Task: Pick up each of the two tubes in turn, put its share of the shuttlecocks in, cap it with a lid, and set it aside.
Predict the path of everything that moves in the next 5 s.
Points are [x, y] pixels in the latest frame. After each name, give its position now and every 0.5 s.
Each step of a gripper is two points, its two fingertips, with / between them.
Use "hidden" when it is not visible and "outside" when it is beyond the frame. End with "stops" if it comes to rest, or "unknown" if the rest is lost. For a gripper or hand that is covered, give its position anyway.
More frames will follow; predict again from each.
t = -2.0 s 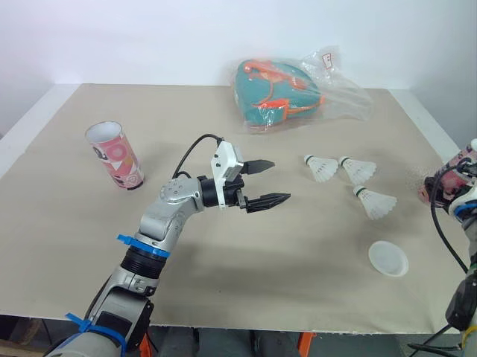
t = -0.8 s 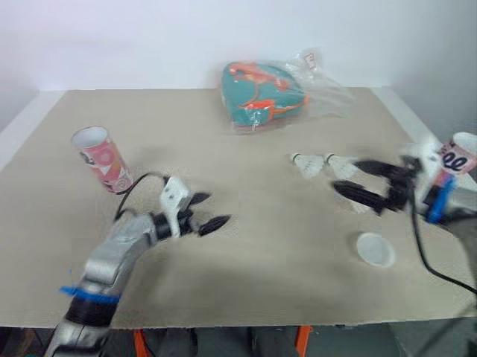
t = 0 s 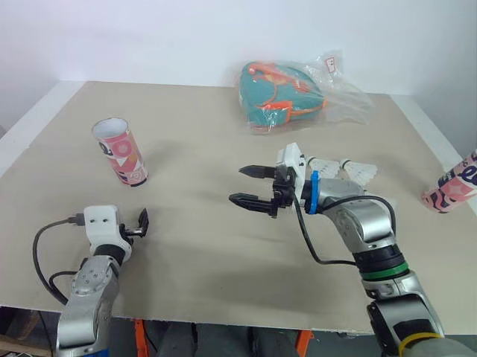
pink tube with geometric pattern: [120, 152] [120, 152] [134, 153] [148, 155] [163, 157] [175, 212] [177, 234] [170, 245] [170, 243] [172, 240] [174, 238]
white shuttlecock: [323, 168] [323, 168] [323, 168] [323, 168] [322, 167] [322, 167] [322, 167] [313, 165] [282, 164] [251, 185] [219, 207]
left gripper: [112, 210]/[145, 208] [110, 180]/[143, 178] [128, 176]/[156, 182] [147, 173]/[168, 185] [165, 169]/[181, 188] [169, 219]/[171, 247] [163, 241]/[162, 268] [155, 248]/[152, 274] [158, 246]/[155, 273] [160, 245]/[157, 272] [161, 244]/[159, 270]
right gripper: [229, 197]/[238, 170] [231, 195]/[245, 170] [241, 198]/[256, 173] [251, 201]/[267, 177] [260, 204]/[277, 180] [295, 189]/[321, 174] [300, 179]/[325, 171] [299, 170]/[314, 163] [277, 174]/[284, 170] [256, 196]/[257, 180] [236, 217]/[231, 190]

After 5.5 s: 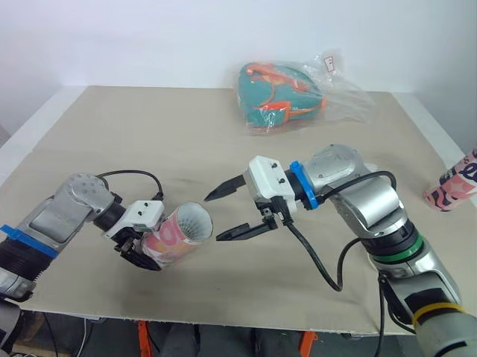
pink tube with geometric pattern: [177, 235] [184, 231] [195, 219] [195, 222] stops
pink tube with navy lettering: [457, 178] [474, 183] [461, 178] [457, 178] stops
white shuttlecock: [187, 228] [192, 225] [202, 215] [201, 217] [201, 218] hidden hidden hidden hidden hidden hidden
white shuttlecock: hidden [385, 208] [378, 205] [376, 202] [375, 202] [335, 203] [286, 205] [237, 206] [220, 210] [212, 214] [205, 217]
left gripper: [163, 242]/[161, 269] [171, 239]/[169, 266] [181, 228]/[180, 254] [180, 229]/[180, 256] stops
right gripper: [216, 239]/[204, 200] [271, 209]/[268, 168] [343, 193]/[360, 166] [378, 216]/[401, 201] [357, 211]/[384, 201] [320, 213]/[341, 204] [279, 217]/[292, 207] [238, 221]/[243, 210] [266, 210]/[274, 199] [311, 196]/[325, 185] [345, 184]/[364, 174]

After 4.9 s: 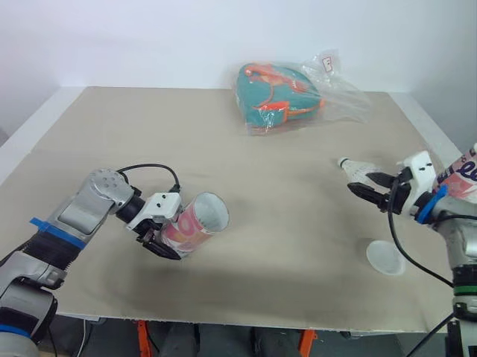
pink tube with geometric pattern: [194, 225] [194, 225] [194, 225] [194, 225] [194, 225] [194, 225] [194, 225] [194, 225] [193, 224] [193, 223] [204, 223]
white shuttlecock: [359, 170] [359, 170] [357, 170] [291, 187] [242, 198] [216, 208] [208, 215] [205, 217] hidden hidden [214, 213]
left gripper: [181, 232]/[181, 259] [182, 232]/[183, 259] [181, 232]/[181, 260] [181, 233]/[181, 260] [182, 232]/[182, 259] [181, 233]/[181, 259] [181, 233]/[181, 260] [182, 232]/[182, 259] [181, 232]/[181, 258] [181, 231]/[182, 258] [194, 231]/[196, 258]
right gripper: [347, 185]/[366, 174] [336, 181]/[356, 173] [337, 174]/[350, 165] [280, 198]/[287, 191] [238, 213]/[241, 206] [229, 223]/[218, 199] [234, 203]/[230, 192] [206, 211]/[203, 205] [192, 221]/[190, 215] [214, 213]/[212, 207] [278, 204]/[276, 194]

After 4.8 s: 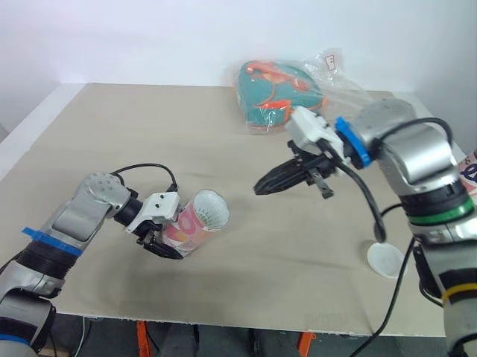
pink tube with geometric pattern: [195, 222] [218, 223] [241, 223] [248, 224] [247, 225] [245, 224] stops
pink tube with navy lettering: [457, 178] [456, 177] [455, 175] [454, 174] [452, 173] [451, 173] hidden [447, 168] stops
white shuttlecock: [206, 213] [225, 212] [244, 211] [250, 213] [249, 213] [247, 213] [246, 211] [245, 210] hidden hidden hidden
round white plastic lid: [387, 258] [386, 257] [384, 256] [370, 243] [335, 212] [292, 193] [256, 194] [252, 197] [253, 202] [254, 206] [253, 208]
left gripper: [183, 231]/[183, 258] [212, 232]/[215, 258] [242, 232]/[247, 259] [250, 231]/[255, 258] [248, 232]/[253, 259] [245, 232]/[249, 258] [242, 231]/[246, 257] stops
right gripper: [256, 193]/[253, 188] [312, 219]/[310, 203] [369, 244]/[366, 217] [373, 239]/[371, 214] [334, 201]/[334, 188] [286, 178]/[286, 172] [245, 179]/[243, 173] [240, 184]/[237, 179] [242, 189]/[240, 184] [245, 194]/[242, 190] [246, 191]/[241, 183]

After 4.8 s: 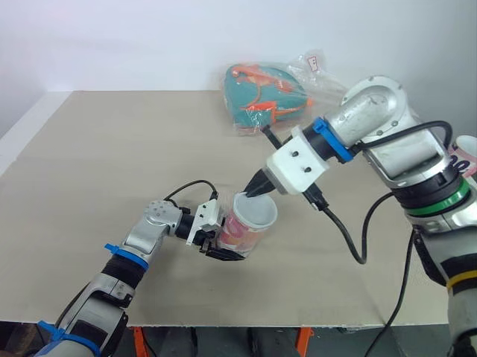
pink tube with geometric pattern: [244, 225] [241, 223] [239, 222] [239, 222] [239, 222] [237, 222] [234, 223] [236, 226] [237, 229] [238, 230] [232, 230]
pink tube with navy lettering: [447, 168] [447, 168] [447, 168] [447, 168] [447, 168] [438, 167] [435, 167] [440, 167] [445, 168] stops
round white plastic lid: [255, 209] [249, 206] [244, 202] [244, 202] [244, 202] [240, 203] [239, 205] [239, 209] [239, 213] [241, 214] [233, 213]
left gripper: [241, 232]/[245, 258] [240, 231]/[244, 257] [239, 231]/[242, 257] [239, 231]/[242, 257] [239, 231]/[242, 257] [237, 230]/[241, 256] [228, 230]/[231, 258] [208, 231]/[210, 262] [188, 232]/[189, 266] [182, 227]/[184, 265] [177, 213]/[182, 255]
right gripper: [247, 196]/[244, 193] [244, 184]/[237, 170] [241, 171]/[231, 147] [244, 183]/[242, 178] [233, 201]/[231, 196] [234, 205]/[231, 200] [240, 212]/[237, 203] [259, 232]/[256, 210] [279, 252]/[274, 217] [267, 262]/[263, 222] [239, 261]/[238, 220]

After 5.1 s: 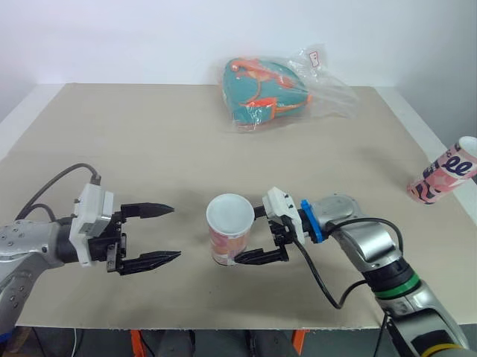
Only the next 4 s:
pink tube with geometric pattern: [230, 230] [214, 231] [227, 215] [341, 175] [398, 182] [420, 185] [415, 184] [410, 183] [408, 183]
pink tube with navy lettering: [446, 171] [446, 171] [446, 171] [456, 178] [454, 176] [452, 175] [450, 174] stops
round white plastic lid: [230, 213] [210, 214] [225, 196] [355, 149] [420, 158] [443, 164] [438, 164] [434, 163] [431, 163]
left gripper: [175, 210]/[181, 253] [166, 219]/[176, 266] [182, 198]/[190, 243] [247, 156]/[255, 193] [269, 152]/[278, 185] [274, 152]/[283, 185] [253, 168]/[262, 200] [232, 185]/[241, 214] [220, 195]/[229, 222]
right gripper: [233, 260]/[233, 219] [221, 260]/[216, 220] [230, 237]/[230, 209] [325, 188]/[346, 178] [369, 194]/[397, 185] [376, 200]/[406, 189] [369, 219]/[396, 207] [361, 237]/[386, 226] [357, 248]/[379, 237]

